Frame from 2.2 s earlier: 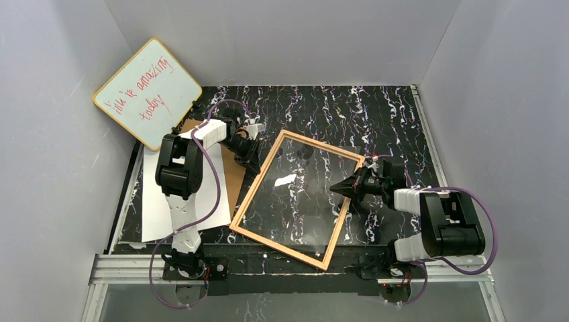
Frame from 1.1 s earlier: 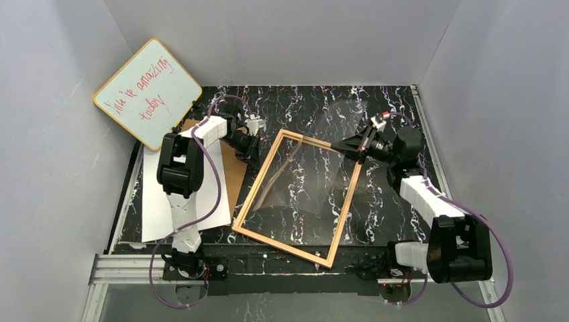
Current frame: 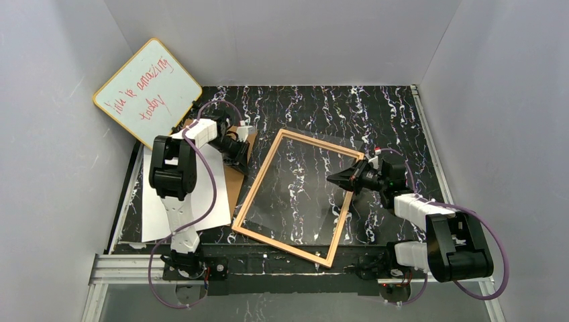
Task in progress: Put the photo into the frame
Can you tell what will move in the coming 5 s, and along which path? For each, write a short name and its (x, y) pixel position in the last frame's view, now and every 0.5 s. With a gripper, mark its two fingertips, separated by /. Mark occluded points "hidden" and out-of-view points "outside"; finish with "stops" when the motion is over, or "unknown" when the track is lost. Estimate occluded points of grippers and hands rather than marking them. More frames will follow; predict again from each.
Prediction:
robot's left gripper: (248, 174)/(249, 174) (252, 175)/(253, 176) (253, 176)/(254, 176) (255, 177)/(256, 177) (256, 179)/(257, 179) stops
robot's right gripper: (328, 177)/(328, 177) (330, 182)/(330, 182) (334, 184)/(334, 184) (336, 184)/(336, 184) (335, 179)/(335, 179) (335, 172)/(335, 172) (329, 166)/(329, 166) (328, 179)/(331, 188) (322, 198)/(326, 203) (323, 190)/(327, 194) (324, 189)/(324, 189)

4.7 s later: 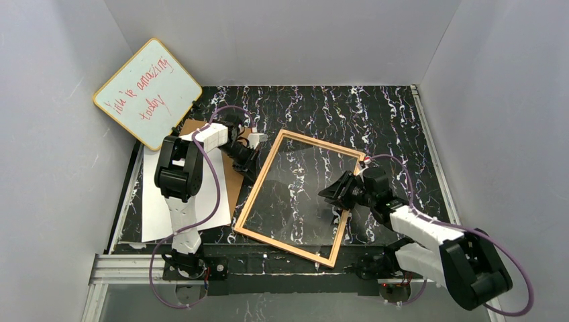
clear plastic pane: (302, 194) (305, 188) (307, 183) (308, 178) (307, 180) (306, 182) (304, 184) (303, 186) (304, 188) (304, 190) (305, 193)
robot's right gripper: (320, 193)/(325, 198) (328, 182)/(328, 182) (331, 164)/(331, 164) (330, 164)/(330, 164) (323, 176)/(323, 176) (321, 176)/(321, 176) (321, 178)/(321, 178) (321, 180)/(321, 180) (324, 184)/(324, 184) (325, 191)/(325, 191) (326, 193)/(326, 193)

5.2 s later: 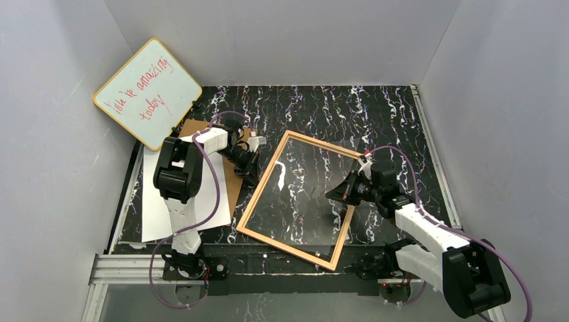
wooden picture frame: (306, 197) (306, 197) (306, 197) (306, 195) (305, 189) (303, 183) (303, 181) (304, 181) stops
clear plastic pane: (305, 194) (305, 195) (305, 196) (306, 195) (305, 188) (303, 182) (303, 181) (304, 181) stops
robot's left gripper: (259, 185)/(259, 185) (258, 185)/(259, 185) (259, 180)/(260, 181) (260, 172)/(261, 172) (258, 168)/(259, 168) (257, 168)/(258, 168) (257, 171)/(258, 171) (257, 172)/(258, 172) (257, 172)/(258, 172) (257, 176)/(258, 176) (259, 183)/(260, 183)
robot's right gripper: (326, 195)/(326, 195) (327, 195)/(327, 195) (326, 199)/(328, 200) (327, 187)/(329, 188) (326, 175)/(327, 176) (325, 159)/(329, 161) (330, 159)/(338, 162) (336, 159)/(346, 163) (344, 151)/(358, 156) (346, 157)/(361, 163) (346, 154)/(359, 163)

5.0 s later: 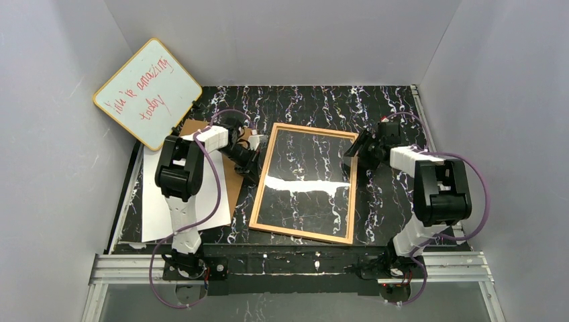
robot's left gripper: (259, 183)/(260, 183) (262, 175)/(263, 176) (187, 145)/(192, 146) (172, 182)/(175, 183) (178, 191)/(179, 192) stops
robot's right gripper: (346, 155)/(359, 164) (350, 141)/(363, 152) (265, 148)/(282, 150) (237, 188)/(252, 189) (229, 213)/(243, 215) (224, 219)/(236, 221) (222, 216)/(231, 219) (222, 216)/(231, 219) (219, 213)/(227, 216) (225, 218)/(234, 221) (222, 217)/(229, 220)

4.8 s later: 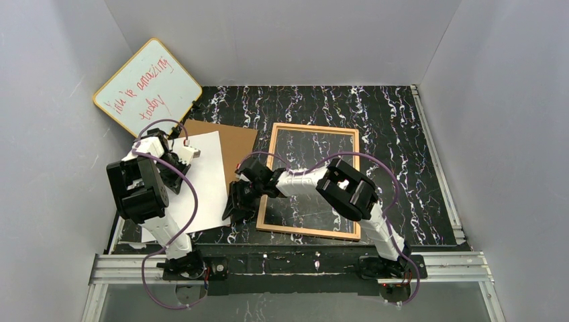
robot's left gripper: (179, 192)/(180, 193) (179, 192)/(180, 193) (179, 192)/(180, 193) (179, 192)/(180, 193) (180, 186)/(185, 189) (160, 188)/(167, 191) (123, 205)/(130, 206) (133, 210)/(140, 212) (142, 209)/(146, 211) stops
robot's right gripper: (223, 218)/(231, 221) (220, 216)/(228, 220) (224, 219)/(229, 221) (228, 221)/(228, 221) (232, 214)/(232, 214) (233, 208)/(239, 209) (222, 197)/(233, 198) (223, 188)/(236, 188) (222, 183)/(235, 185) (218, 181)/(229, 183) (216, 172)/(229, 173)

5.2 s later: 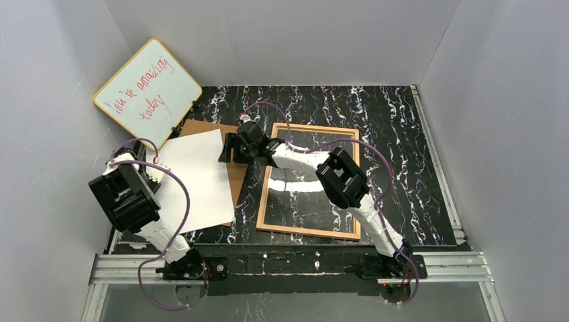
white photo sheet: (188, 183) (189, 183) (190, 183) (190, 183) (190, 183) (191, 183) (197, 181) (218, 188) (242, 200) stops
robot's left gripper: (144, 211)/(147, 212) (147, 210)/(150, 212) (148, 211)/(151, 212) (149, 211)/(151, 212) (149, 211)/(151, 212) (149, 210)/(151, 212) (157, 196)/(166, 200) (164, 189)/(175, 193) (178, 189)/(187, 194) (178, 200)/(186, 204) (178, 200)/(186, 204)
robot's right gripper: (220, 160)/(235, 161) (225, 160)/(239, 161) (234, 201)/(248, 202) (236, 218)/(245, 219) (234, 218)/(240, 219) (236, 218)/(236, 218) (237, 210)/(237, 210) (283, 194)/(283, 194) (315, 206)/(321, 209) (303, 196)/(319, 201) (287, 178)/(298, 180)

